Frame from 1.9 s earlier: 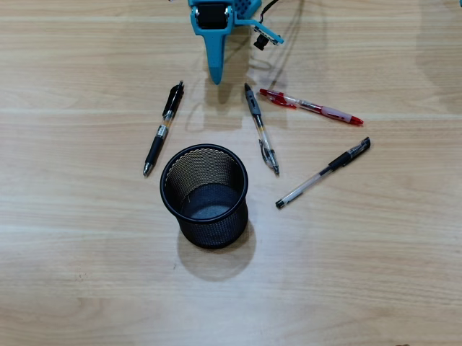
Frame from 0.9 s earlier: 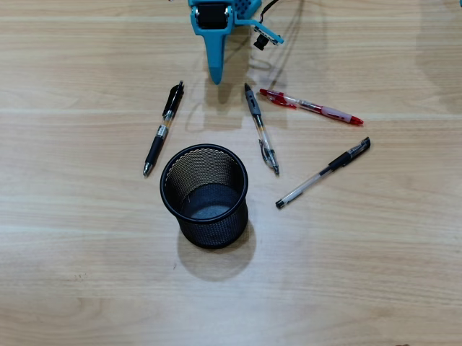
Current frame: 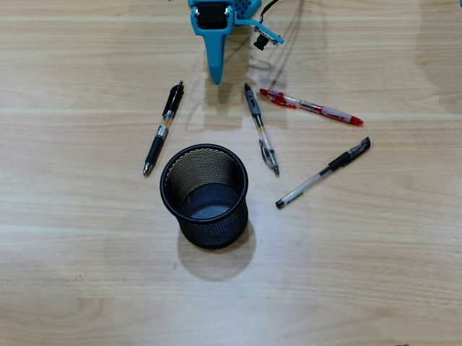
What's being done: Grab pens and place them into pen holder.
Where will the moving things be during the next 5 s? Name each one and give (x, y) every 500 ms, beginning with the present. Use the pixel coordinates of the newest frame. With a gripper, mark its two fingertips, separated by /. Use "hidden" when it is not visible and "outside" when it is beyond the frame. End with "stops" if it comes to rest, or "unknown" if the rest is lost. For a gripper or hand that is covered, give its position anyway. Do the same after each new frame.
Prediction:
black retractable pen: (163, 128) (163, 128) (163, 128) (163, 128) (163, 128) (163, 128) (163, 128) (163, 128) (164, 127) (155, 110) (126, 61)
blue robot gripper: (217, 84)/(217, 81) (212, 76)/(213, 73) (200, 60)/(203, 59) (188, 77)/(197, 79) (154, 81)/(175, 84) (139, 104)/(167, 106) (147, 118)/(173, 122) (154, 129)/(175, 134) (157, 131)/(168, 134) (148, 113)/(161, 117) (118, 60)/(134, 66)

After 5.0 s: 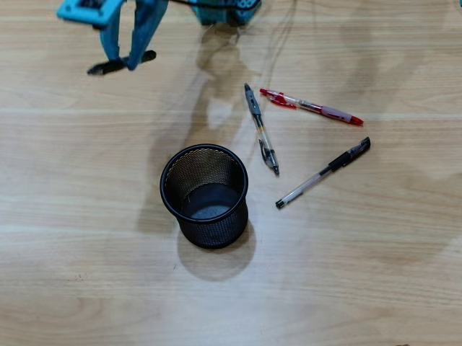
black retractable pen: (123, 63) (167, 26) (196, 107) (196, 175) (198, 196) (199, 204) stops
red pen: (311, 107) (311, 107) (311, 107) (311, 107) (311, 107) (311, 107) (311, 107) (311, 107) (311, 107) (313, 107) (325, 106)
blue robot gripper: (115, 63)/(131, 69) (155, 29)/(175, 28) (186, 112)/(206, 111) (182, 170)/(206, 173) (174, 157)/(203, 157) (199, 86)/(208, 88) (269, 83)/(275, 84) (268, 106)/(274, 106) (251, 119)/(275, 115) (250, 136)/(277, 128) (263, 135)/(278, 130)

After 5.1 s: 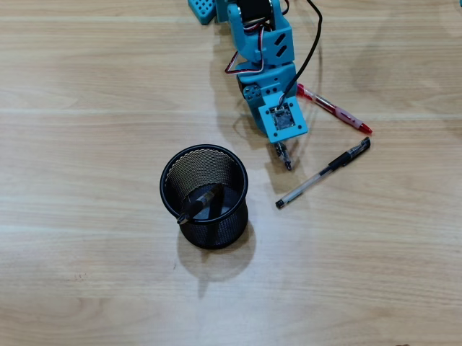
black retractable pen: (199, 204) (199, 204) (199, 204) (199, 204) (198, 203) (192, 198) stops
clear pen with gray grip: (271, 126) (262, 127) (249, 79) (227, 119) (209, 159) (204, 195) (203, 202) stops
blue robot gripper: (266, 135)/(278, 130) (257, 132)/(270, 129) (239, 84)/(258, 80) (218, 126)/(238, 125) (200, 162)/(222, 163) (196, 170)/(221, 170) (260, 123)/(272, 124) (289, 90)/(297, 90) (305, 65)/(311, 62) (317, 62)/(324, 54) (324, 94)/(334, 76)

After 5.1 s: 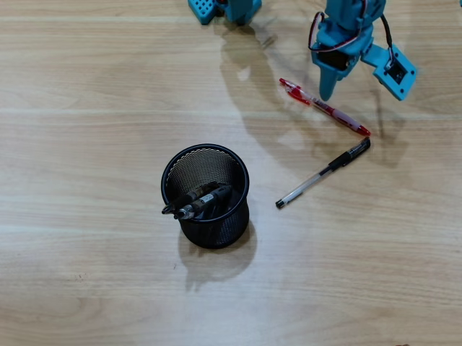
red pen: (324, 107) (324, 107) (325, 107) (319, 95) (286, 70) (254, 60) (244, 86) (200, 136) (201, 155) (193, 167) (191, 172)
blue robot gripper: (325, 100)/(336, 81) (330, 117)/(342, 98) (335, 128)/(346, 112) (330, 112)/(338, 102) (294, 82)/(306, 72) (256, 62)/(273, 55) (240, 79)/(261, 78) (191, 129)/(212, 130) (199, 147)/(218, 148) (227, 147)/(241, 148) (265, 137)/(272, 136)

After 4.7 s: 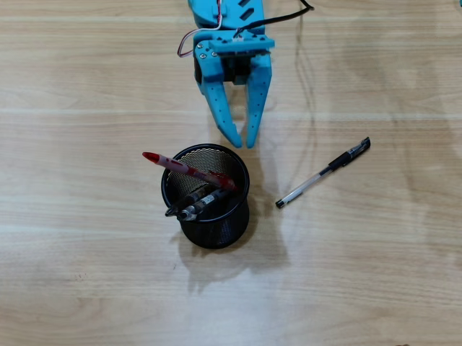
clear pen with black cap: (324, 172) (324, 172) (324, 172) (324, 172) (324, 172) (324, 172) (323, 172) (323, 172) (320, 164) (312, 137) (303, 101)
blue robot gripper: (239, 147)/(250, 148) (283, 131)/(287, 128) (321, 124)/(319, 116) (335, 149)/(331, 134) (345, 167)/(338, 143) (345, 169)/(340, 151) (342, 157)/(339, 146) (344, 165)/(338, 149) (340, 165)/(337, 152) (329, 139)/(330, 130) (316, 103)/(321, 95)

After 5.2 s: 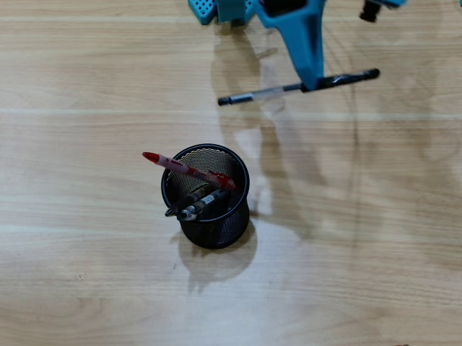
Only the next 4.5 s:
clear pen with black cap: (300, 86) (277, 64) (246, 129) (232, 145) (218, 196) (215, 208) stops
blue robot gripper: (311, 89)/(317, 81) (272, 63)/(292, 63) (241, 125)/(258, 125) (224, 142)/(242, 141) (213, 134)/(238, 133) (212, 104)/(230, 104) (214, 69)/(220, 72) (215, 68)/(218, 70) (215, 75)/(217, 75) (216, 82)/(217, 80)

